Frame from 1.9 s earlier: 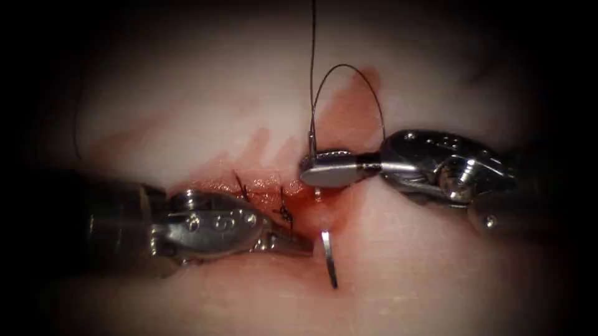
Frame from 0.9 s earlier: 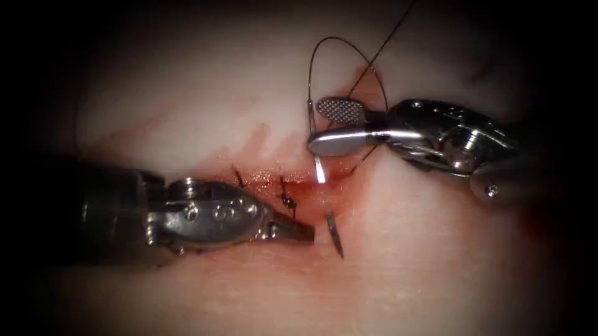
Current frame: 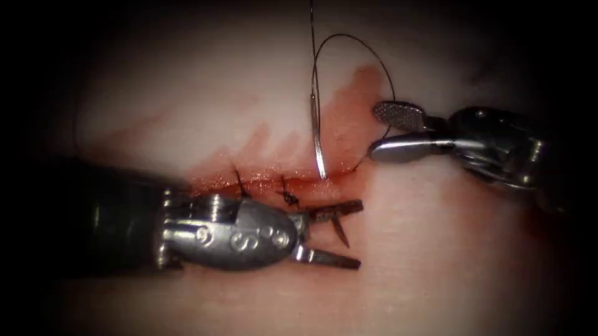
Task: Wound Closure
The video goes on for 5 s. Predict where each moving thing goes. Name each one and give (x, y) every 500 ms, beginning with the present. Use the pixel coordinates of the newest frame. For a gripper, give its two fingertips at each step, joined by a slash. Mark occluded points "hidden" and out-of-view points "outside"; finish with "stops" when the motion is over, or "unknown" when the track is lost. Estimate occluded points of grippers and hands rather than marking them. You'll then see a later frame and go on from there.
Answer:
curved suture needle: (324, 172) (322, 177) (324, 213) (357, 264) (297, 176) (285, 138) (279, 142) (259, 148) (236, 153) (181, 133) (171, 133)
black suture thread: (346, 80) (355, 89) (367, 97) (346, 114) (326, 112) (327, 103) (326, 104) (321, 126) (315, 153) (276, 157) (258, 155)
left gripper: (362, 205)/(360, 265) (371, 212)/(371, 231) (371, 248)/(372, 268) (395, 286)/(395, 307) (338, 217)/(337, 249) (328, 195)/(327, 233) (316, 210)/(318, 249) (284, 216)/(285, 252) (249, 218)/(248, 250) (187, 188)/(187, 218) (177, 186)/(175, 216)
right gripper: (374, 110)/(369, 150) (360, 116)/(354, 159) (385, 107)/(381, 151) (391, 111)/(389, 158) (403, 187)/(411, 254) (372, 171)/(366, 239) (313, 189)/(313, 212) (319, 231)/(320, 244) (341, 275)/(342, 289) (364, 241)/(362, 302) (317, 189)/(311, 252)

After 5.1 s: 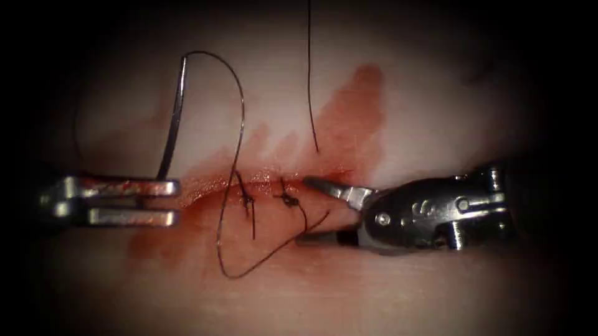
curved suture needle: (172, 135) (176, 137) (185, 145) (183, 147) (183, 147) (183, 148) (183, 149) (188, 155) (165, 140) (165, 140) (169, 143)
black suture thread: (257, 155) (262, 135) (266, 149) (263, 145) (325, 90) (332, 96) (342, 101) (304, 135) (316, 112) (316, 101) (316, 101)
left gripper: (178, 188)/(177, 218) (182, 191)/(181, 221) (192, 201)/(192, 231) (191, 204)/(190, 235) (191, 203)/(190, 234) (190, 205)/(189, 236) (190, 206)/(189, 237) (197, 213)/(197, 244) (170, 197)/(168, 227) stops
right gripper: (304, 180)/(297, 240) (346, 218)/(346, 229) (350, 198)/(344, 269) (330, 178)/(321, 245) (322, 200)/(322, 209) (340, 180)/(334, 232) (357, 213)/(354, 248) (372, 326)/(373, 335) (434, 244)/(437, 330) (352, 188)/(345, 259) (365, 238)/(364, 260)

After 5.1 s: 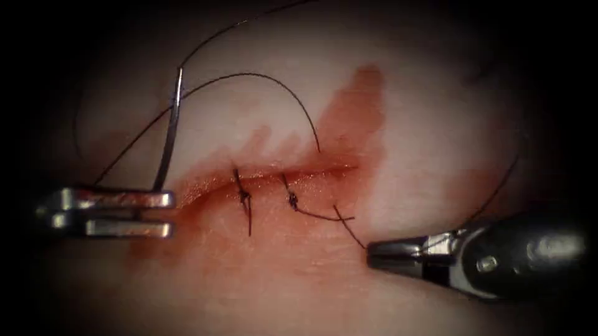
black suture thread: (316, 101) (333, 95) (338, 90) (343, 91) (345, 110) (338, 128) (309, 126) (303, 126) (300, 120) (301, 118) (306, 126)
right gripper: (368, 248)/(368, 260) (367, 316)/(368, 323) (369, 247)/(372, 304) (347, 231)/(347, 254) outside outside outside (354, 204)/(352, 280) (312, 214)/(311, 260) (323, 229)/(323, 240) outside

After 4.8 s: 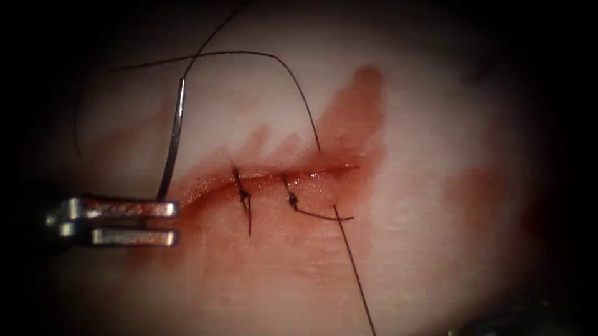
curved suture needle: (172, 154) (170, 152) (172, 153) (173, 155) (175, 156) (175, 156) (175, 157) (173, 156) (158, 138) (132, 120) (124, 118)
black suture thread: (304, 126) (308, 126) (318, 107) (328, 88) (337, 73) (341, 73) (358, 88) (363, 116) (309, 137) (302, 150) (298, 165)
left gripper: (178, 209)/(177, 238) (176, 207)/(175, 236) (178, 209)/(177, 237) (180, 210)/(179, 238) (181, 211)/(180, 239) (183, 211)/(181, 240) (181, 211)/(181, 239) (179, 210)/(178, 238) (164, 187)/(163, 213) (148, 145)/(148, 191) (132, 157)/(134, 184)
right gripper: outside outside outside outside (324, 214)/(326, 271) (332, 217)/(333, 246) (355, 250)/(355, 263) (362, 312)/(363, 316) (372, 289)/(377, 335) (380, 256)/(388, 335) (393, 231)/(393, 314)

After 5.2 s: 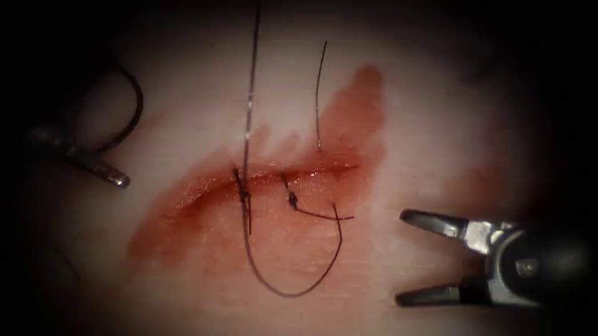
black suture thread: (283, 173) (285, 173) (288, 172) (293, 169) (307, 159) (340, 139) (357, 131) (363, 131) (366, 131) (363, 130) (337, 135)
left gripper: (124, 176)/(128, 183) (149, 93)/(158, 200) (195, 127)/(201, 239) (224, 167)/(223, 260) (233, 182)/(233, 258) (246, 181)/(242, 282) (285, 141)/(288, 273) (361, 88)/(390, 222) (397, 79)/(443, 184) (408, 99)/(430, 146) (377, 112)/(383, 128)
right gripper: (401, 215)/(396, 300) (378, 67)/(348, 122) (342, 73)/(316, 106) (312, 85)/(292, 109) (309, 76)/(304, 87) (328, 57)/(306, 84) (376, 82)/(352, 121) (405, 115)/(387, 158) (404, 127)/(381, 172) (404, 134)/(376, 181) (370, 154)/(347, 217)

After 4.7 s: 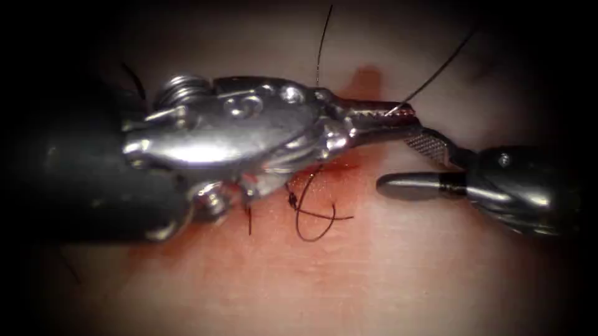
curved suture needle: (131, 119) (137, 127) (138, 129) (138, 129) (138, 129) (138, 129) (138, 129) (138, 131) (138, 134) (138, 138) (139, 140)
black suture thread: (361, 129) (321, 140) (313, 142) (311, 142) (307, 141) (304, 140) (307, 138) (309, 142) (312, 146) (314, 150) (310, 151)
left gripper: (414, 109)/(420, 126) (352, 114)/(358, 130) (340, 115)/(345, 131) (336, 114)/(340, 132) (329, 111)/(333, 128) (321, 106)/(325, 124) (328, 110)/(332, 128) (332, 90)/(348, 125) (334, 63)/(365, 120) (337, 37)/(382, 115) (354, 23)/(405, 89)
right gripper: (406, 136)/(377, 184) (346, 167)/(327, 238) (266, 171)/(240, 241) (245, 168)/(212, 231) (260, 170)/(231, 236) (279, 174)/(259, 245) (262, 158)/(221, 217) (249, 174)/(215, 218) (236, 197)/(217, 226) (223, 221)/(219, 234) (206, 233)/(205, 245)

